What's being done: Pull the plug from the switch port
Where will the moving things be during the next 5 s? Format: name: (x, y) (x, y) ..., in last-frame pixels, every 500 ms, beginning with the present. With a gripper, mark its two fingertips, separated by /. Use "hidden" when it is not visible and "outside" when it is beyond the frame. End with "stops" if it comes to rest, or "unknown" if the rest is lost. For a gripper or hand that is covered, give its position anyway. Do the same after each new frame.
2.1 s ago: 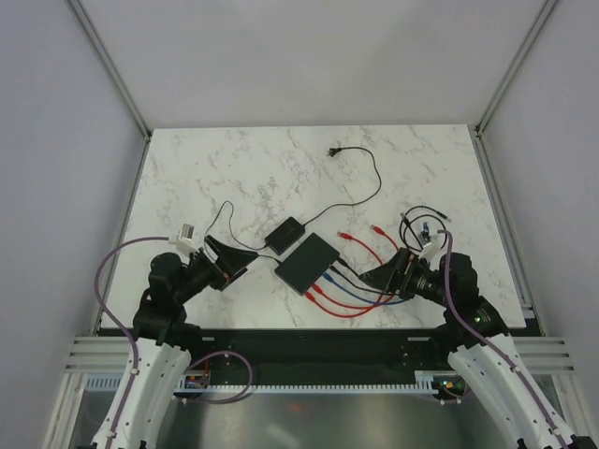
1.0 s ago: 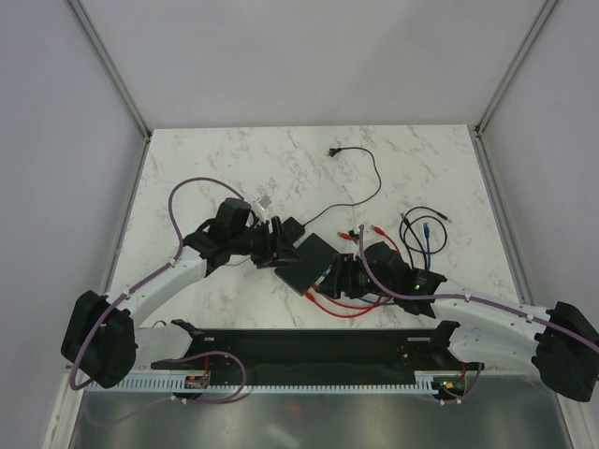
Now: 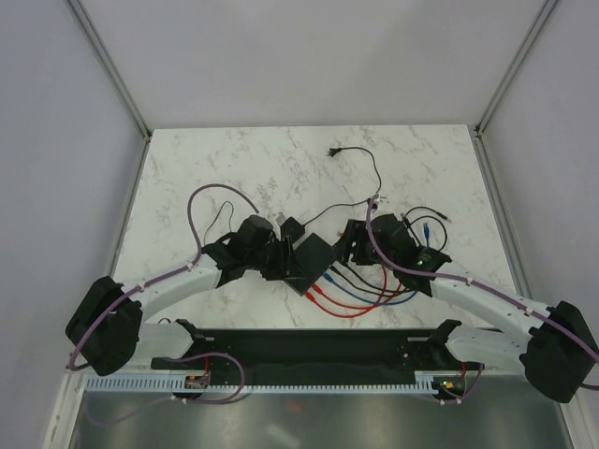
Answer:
robot's left gripper: (295, 276)/(305, 275) (307, 267)/(317, 265) (309, 269)/(318, 268) (312, 269)/(321, 267) (313, 270)/(321, 269) (313, 271)/(321, 270) (317, 261)/(331, 262) (313, 265)/(326, 271) stops
robot's right gripper: (332, 249)/(350, 250) (344, 252)/(362, 252) (342, 259)/(351, 260) (342, 258)/(349, 259) (338, 257)/(345, 259) (340, 258)/(342, 258) (340, 258)/(341, 258) (340, 258)/(341, 258) (340, 258)/(341, 258) (344, 261)/(345, 262) (350, 262)/(350, 262)

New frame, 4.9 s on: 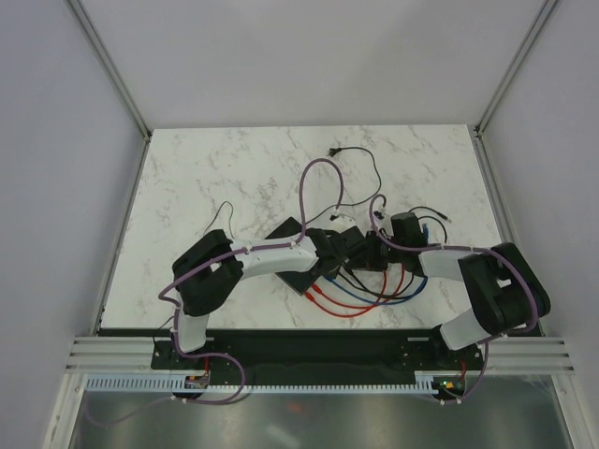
black ethernet cable: (398, 254) (397, 250) (400, 228) (415, 189) (431, 178) (436, 183) (434, 185) stops
robot's left gripper: (312, 262)/(326, 268) (308, 259)/(325, 263) (294, 276)/(310, 280) (293, 278)/(309, 282) (299, 281)/(314, 285) (311, 285)/(326, 290) (315, 288)/(329, 294) (310, 285)/(324, 289) (307, 283)/(323, 286) (303, 277)/(316, 278) (299, 271)/(310, 271)
robot's right gripper: (348, 265)/(349, 265) (355, 231)/(355, 231) (370, 188)/(370, 188) (385, 125)/(385, 125) (419, 117)/(420, 117) (419, 130)/(419, 130) (416, 126)/(421, 131) (396, 152)/(415, 161) (368, 241)/(391, 248) (344, 260)/(356, 260) (335, 267)/(343, 267)

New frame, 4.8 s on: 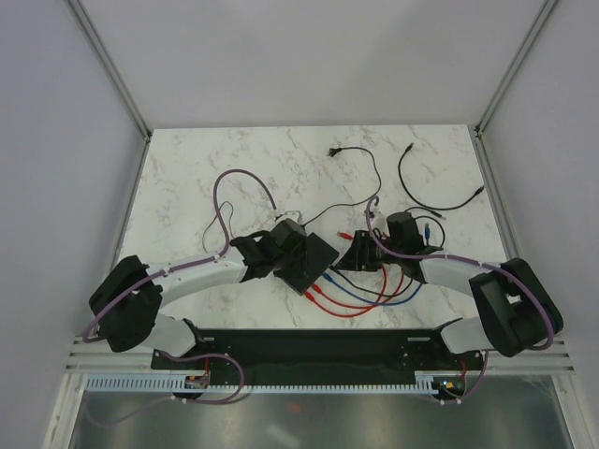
looped black ethernet cable: (404, 249) (404, 249) (404, 249) (404, 249) (404, 249) (404, 249) (404, 249) (405, 252) (405, 248) (405, 238) (409, 215)
robot's left gripper: (297, 271)/(309, 271) (303, 273)/(314, 273) (305, 275)/(315, 275) (307, 276)/(316, 276) (313, 270)/(329, 271) (313, 263)/(327, 264) (308, 266)/(324, 268) (309, 262)/(324, 264) (298, 271)/(314, 273) (291, 280)/(308, 283) (294, 282)/(311, 285)
robot's right gripper: (336, 266)/(345, 266) (334, 269)/(342, 270) (331, 265)/(336, 266) (332, 266)/(333, 266) (331, 265)/(331, 265) (332, 264)/(332, 264) (332, 264)/(332, 264) (336, 270)/(336, 270) (342, 259)/(342, 259) (355, 211)/(355, 211) (385, 139)/(385, 139)

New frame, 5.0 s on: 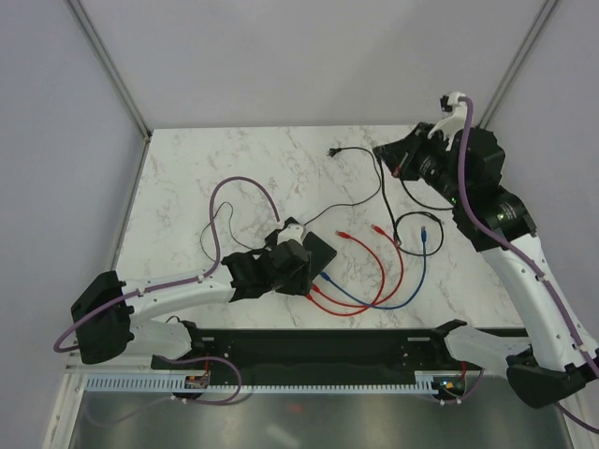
looped black ethernet cable: (408, 216) (427, 194) (425, 195) (424, 197) (428, 204) stops
robot's right gripper: (381, 147)/(381, 147) (443, 102)/(443, 102) (430, 104)/(430, 104) (427, 143)/(427, 143) (431, 147)/(448, 158) (396, 179)/(424, 191) (353, 246)/(371, 246) (336, 267)/(348, 266) (329, 274)/(337, 274) (325, 274)/(332, 274) (322, 270)/(328, 271)

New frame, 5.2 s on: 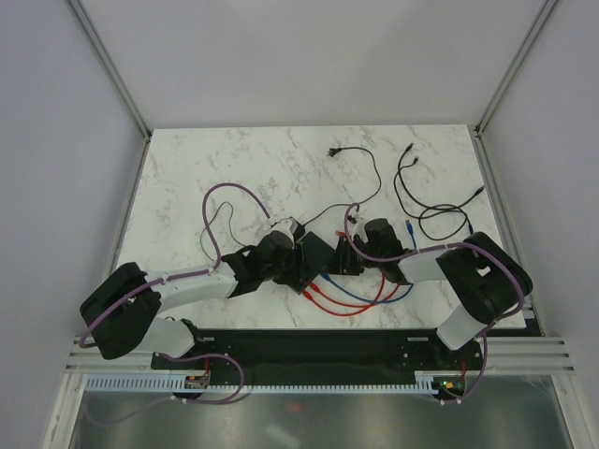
blue ethernet cable: (382, 277) (382, 277) (382, 277) (382, 277) (382, 277) (382, 278) (383, 278) (385, 268) (389, 243) (408, 222) (429, 217)
robot's right gripper: (322, 270)/(327, 271) (323, 273)/(324, 273) (323, 272)/(324, 272) (323, 272)/(324, 272) (323, 272)/(324, 272) (325, 274)/(326, 274) (333, 270)/(333, 270) (339, 246)/(340, 246) (358, 191)/(358, 191) (395, 144)/(396, 144) (419, 142)/(420, 142)

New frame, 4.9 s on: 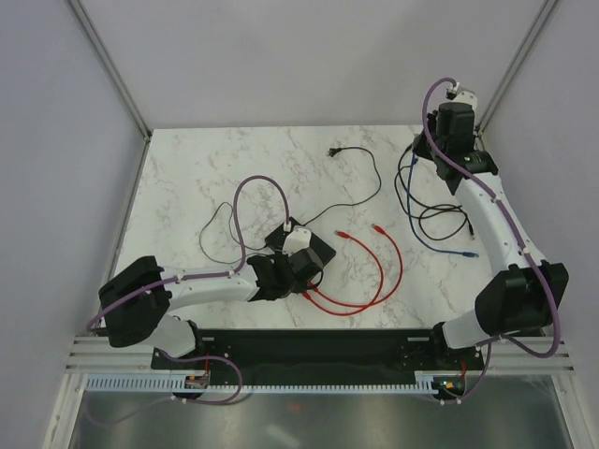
robot's right gripper: (419, 140)/(420, 141) (415, 151)/(415, 151) (414, 142)/(423, 147) (398, 175)/(412, 181) (349, 244)/(359, 244) (315, 286)/(323, 285) (312, 285)/(319, 284) (309, 283)/(312, 283) (309, 283)/(309, 283) (309, 283)/(309, 283) (314, 285)/(314, 285)

